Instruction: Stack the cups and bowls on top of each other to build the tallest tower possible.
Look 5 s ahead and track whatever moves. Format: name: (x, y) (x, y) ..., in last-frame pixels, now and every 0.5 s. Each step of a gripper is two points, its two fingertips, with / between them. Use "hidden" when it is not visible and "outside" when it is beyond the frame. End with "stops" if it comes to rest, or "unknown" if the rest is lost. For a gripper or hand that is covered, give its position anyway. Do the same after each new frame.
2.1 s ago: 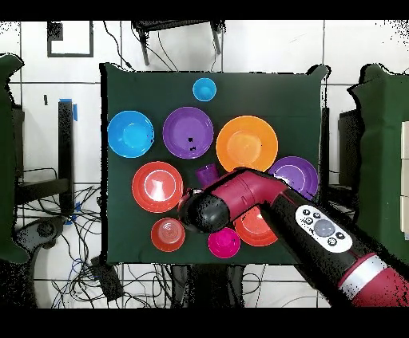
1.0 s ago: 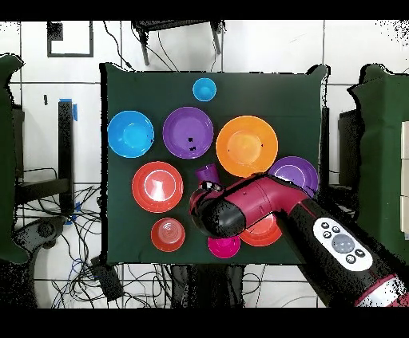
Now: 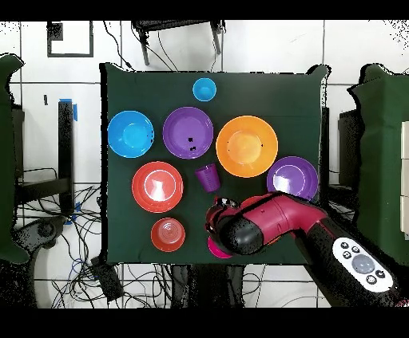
gripper: (212, 214)/(217, 202) (217, 219)/(222, 207) (228, 221)/(233, 209) (229, 221)/(234, 209) (227, 223)/(232, 211) (226, 225)/(230, 213) (225, 227)/(229, 215) (221, 229)/(226, 218) (221, 231)/(225, 220) stops

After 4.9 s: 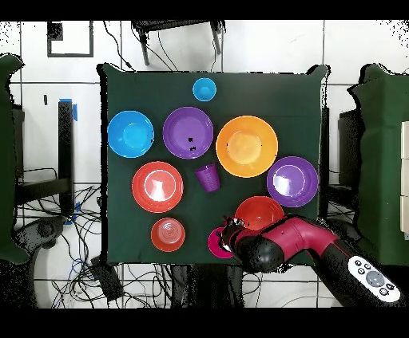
gripper: (218, 232)/(223, 221) (218, 232)/(223, 221) (222, 232)/(227, 221) (226, 233)/(231, 222) (228, 235)/(233, 224) (226, 236)/(231, 225) (225, 238)/(230, 227) (224, 241)/(229, 230) (224, 243)/(228, 232) (225, 243)/(229, 233) (214, 242)/(215, 233)

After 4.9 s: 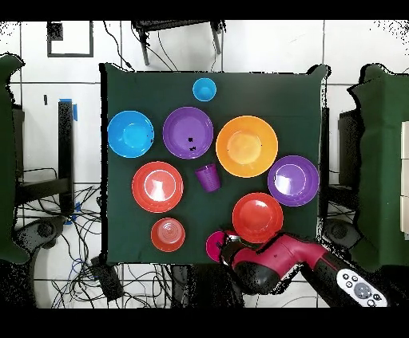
pink cup: (221, 247) (214, 253) (214, 256) (215, 253) (207, 250) (198, 240) (190, 218) (184, 208) (185, 200) (177, 152) (166, 132)
gripper: (213, 240)/(213, 236) (212, 242)/(212, 242) (216, 244)/(216, 244) (213, 239)/(213, 239) (203, 234)/(203, 234) (198, 217)/(198, 217) (189, 194)/(189, 194) (186, 191)/(186, 191) (189, 165)/(189, 165) (178, 120)/(178, 120) (165, 107)/(165, 107)

